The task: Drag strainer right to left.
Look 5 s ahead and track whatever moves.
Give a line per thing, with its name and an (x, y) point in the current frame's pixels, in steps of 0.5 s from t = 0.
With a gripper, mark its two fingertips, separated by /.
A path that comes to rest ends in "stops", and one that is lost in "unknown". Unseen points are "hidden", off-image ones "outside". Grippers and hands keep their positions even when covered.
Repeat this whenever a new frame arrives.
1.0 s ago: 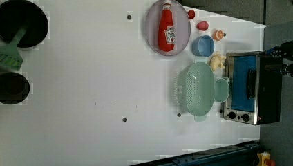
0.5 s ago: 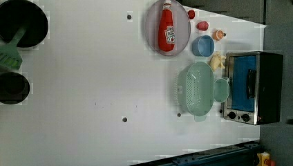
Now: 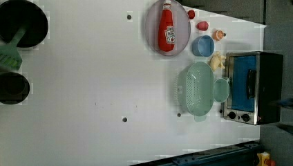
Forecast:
green oval strainer: (195, 89) (195, 89) (195, 89) (195, 90) (192, 89) (183, 87) (171, 88) (163, 90) (147, 86) (135, 86) (125, 86)
black two-finger gripper: (270, 104)/(276, 126) (200, 101)/(210, 120) (192, 82)/(197, 101) (187, 81)/(189, 101) (181, 80)/(182, 100) (173, 78)/(172, 99) (160, 79)/(160, 102) (151, 79)/(152, 102) (134, 75)/(135, 99) (119, 73)/(121, 99) (108, 74)/(109, 99)

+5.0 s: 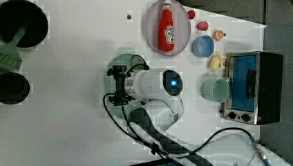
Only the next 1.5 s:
green oval strainer: (125, 86) (105, 89) (114, 90) (114, 90)
black two-finger gripper: (107, 74)/(108, 100) (91, 80)/(93, 104) (103, 80)/(109, 104) (146, 55)/(156, 81)

